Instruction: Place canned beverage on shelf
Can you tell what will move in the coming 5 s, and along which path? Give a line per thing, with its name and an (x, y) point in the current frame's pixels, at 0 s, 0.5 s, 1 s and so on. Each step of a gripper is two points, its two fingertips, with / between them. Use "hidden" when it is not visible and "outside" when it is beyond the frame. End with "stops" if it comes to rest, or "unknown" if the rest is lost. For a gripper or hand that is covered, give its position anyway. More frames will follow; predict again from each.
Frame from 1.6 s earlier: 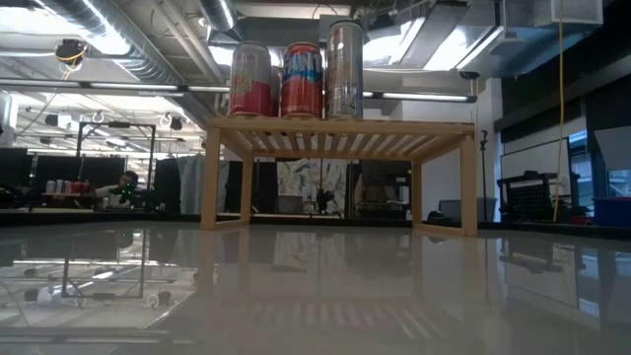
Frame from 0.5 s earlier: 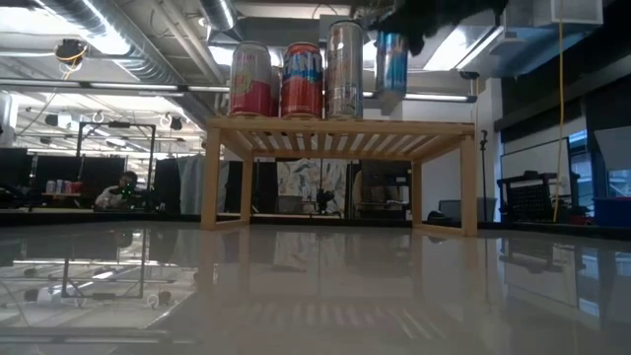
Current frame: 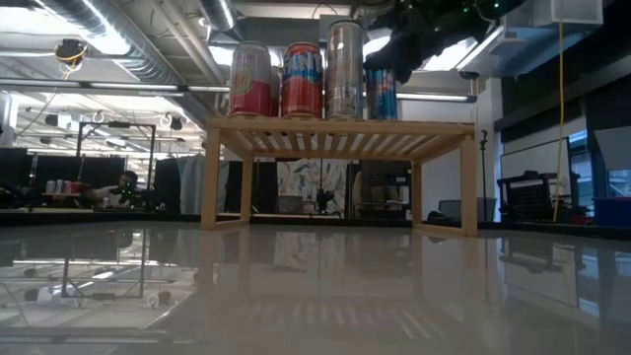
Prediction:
robot's right gripper: (361, 68)/(360, 78) (357, 71)/(356, 81) (355, 64)/(356, 77) (359, 13)/(359, 29) outside outside outside outside outside outside outside

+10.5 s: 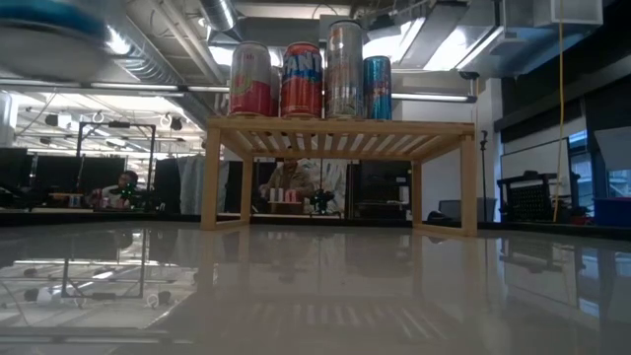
blue Red Bull can: (47, 10) (351, 57) (372, 136) (396, 141) (401, 142) (401, 142) (393, 144) (384, 146) (389, 102) (399, 48) (402, 40)
robot's left gripper: outside (316, 25)/outside (341, 108)/(363, 73) (361, 121)/(401, 70) (324, 12)/outside (229, 92)/(190, 46) (77, 88)/outside (67, 70)/outside outside outside outside
robot's right gripper: outside outside outside/(596, 62) outside/(595, 56) outside/(586, 38) (520, 76)/(474, 121) (382, 150)/(382, 174) (324, 167)/(336, 183) (345, 4)/(350, 36) outside/(388, 10) (385, 36)/(381, 49)

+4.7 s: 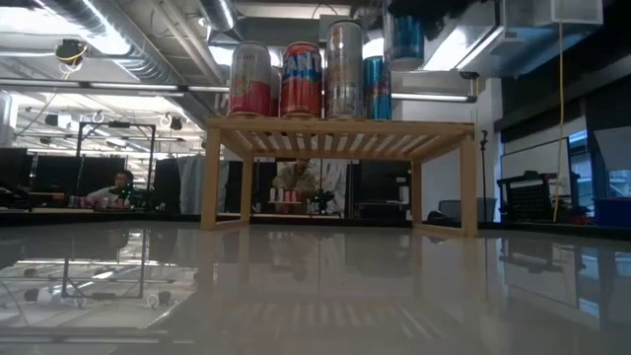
blue Red Bull can: (403, 26) (401, 49) (390, 77) (387, 77) stops
robot's right gripper: (386, 16)/(381, 32) (385, 50)/(380, 63) (372, 83)/(371, 92) (367, 88)/(367, 96) (365, 85)/(367, 96) (368, 65)/(369, 77) (369, 44)/(372, 58) outside/(376, 5) outside outside outside

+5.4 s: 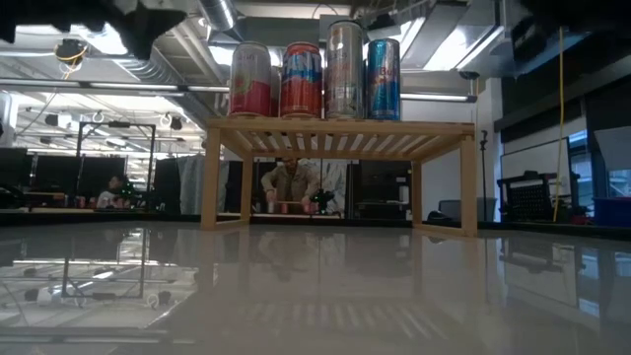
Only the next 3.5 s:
robot's left gripper: (185, 16)/outside (175, 60)/(146, 24) (167, 89)/(139, 58) (165, 96)/(137, 68) stops
robot's right gripper: outside (512, 30)/(510, 32) (501, 84)/(500, 86) (505, 96)/(504, 97) stops

